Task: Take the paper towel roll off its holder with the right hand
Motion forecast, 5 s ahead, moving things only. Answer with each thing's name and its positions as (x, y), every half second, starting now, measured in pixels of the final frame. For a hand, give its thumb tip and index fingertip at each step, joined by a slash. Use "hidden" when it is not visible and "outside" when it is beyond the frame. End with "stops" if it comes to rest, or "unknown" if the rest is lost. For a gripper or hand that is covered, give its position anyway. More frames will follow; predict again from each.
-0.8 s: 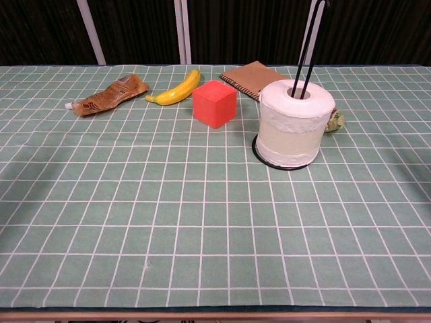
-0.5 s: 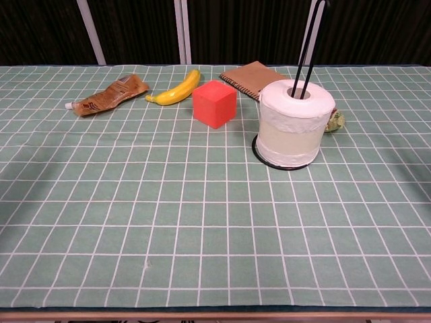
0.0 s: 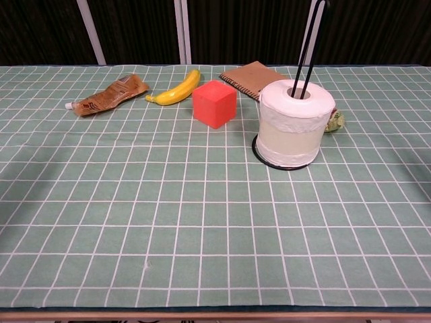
white paper towel roll: (293, 124) (293, 124) (293, 124) (293, 124) (293, 124) (291, 124) (286, 121) (287, 111) (292, 73) hidden hidden
black wire towel holder: (295, 104) (295, 104) (295, 104) (295, 104) (295, 104) (295, 104) (291, 101) (288, 97) (285, 92) (293, 78) (290, 79)
crumpled green wrapper: (331, 120) (331, 120) (331, 120) (331, 120) (330, 121) (328, 122) (322, 122) (318, 122) (321, 96) hidden hidden
right robot hand: outside outside (404, 148)/(402, 93) (345, 146)/(352, 98) (315, 148)/(323, 101) (295, 141)/(307, 99) (282, 131)/(297, 95) (281, 117)/(298, 85) (288, 79)/(308, 50) outside outside

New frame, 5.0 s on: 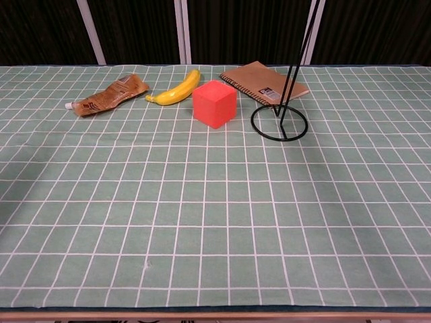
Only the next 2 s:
white paper towel roll: hidden hidden (397, 108) (343, 149) (350, 151)
right robot hand: outside outside (408, 115)/(423, 75) (348, 161)/(357, 112) (376, 149)/(369, 94)

